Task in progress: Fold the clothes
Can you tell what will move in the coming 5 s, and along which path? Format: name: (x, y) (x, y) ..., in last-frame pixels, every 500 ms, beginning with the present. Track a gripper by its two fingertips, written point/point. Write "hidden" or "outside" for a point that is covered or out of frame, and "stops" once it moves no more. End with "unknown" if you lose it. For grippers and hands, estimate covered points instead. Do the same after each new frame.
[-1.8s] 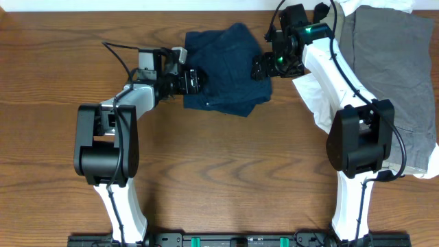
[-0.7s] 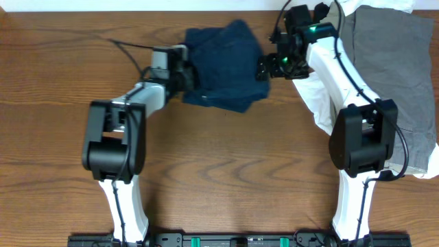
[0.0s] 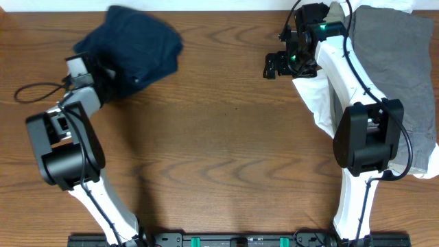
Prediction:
folded navy blue shorts: (129, 52) (115, 57) (102, 62) (98, 62) stops
robot's left gripper: (109, 70)/(109, 70) (98, 79)/(98, 79) (91, 84)/(90, 83) (78, 89)/(80, 60) (85, 63)/(114, 53) (103, 50)/(134, 49) (111, 65)/(141, 68) (103, 59)/(135, 61) (87, 10)/(122, 12) (88, 10)/(119, 11) (88, 27)/(117, 27)

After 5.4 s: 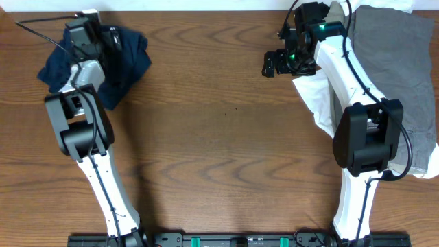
robot's left gripper: (80, 23)/(111, 21) (46, 27)/(79, 22) (55, 44)/(85, 38) (49, 48)/(79, 39) (30, 40)/(65, 22) stops
robot's right gripper: (264, 72)/(292, 72) (262, 71)/(290, 71) (262, 71)/(290, 71) (265, 62)/(294, 61) (285, 25)/(323, 23) (302, 9)/(346, 5) (307, 12)/(352, 8) (331, 51)/(377, 51) (324, 117)/(363, 115) (318, 136)/(355, 133) (318, 139)/(354, 136)

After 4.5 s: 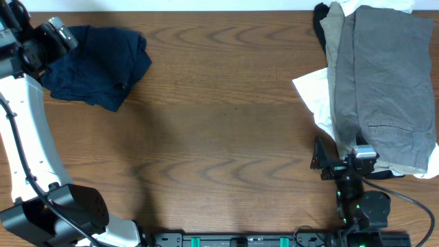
robot's left gripper: (31, 39)/(66, 20) (31, 39)/(66, 20) (22, 42)/(57, 22) outside/(32, 27) outside (88, 68)/(130, 72) (109, 113)/(148, 117) (115, 127)/(152, 129) (122, 135)/(157, 133) (126, 135)/(162, 135) (126, 135)/(162, 135)

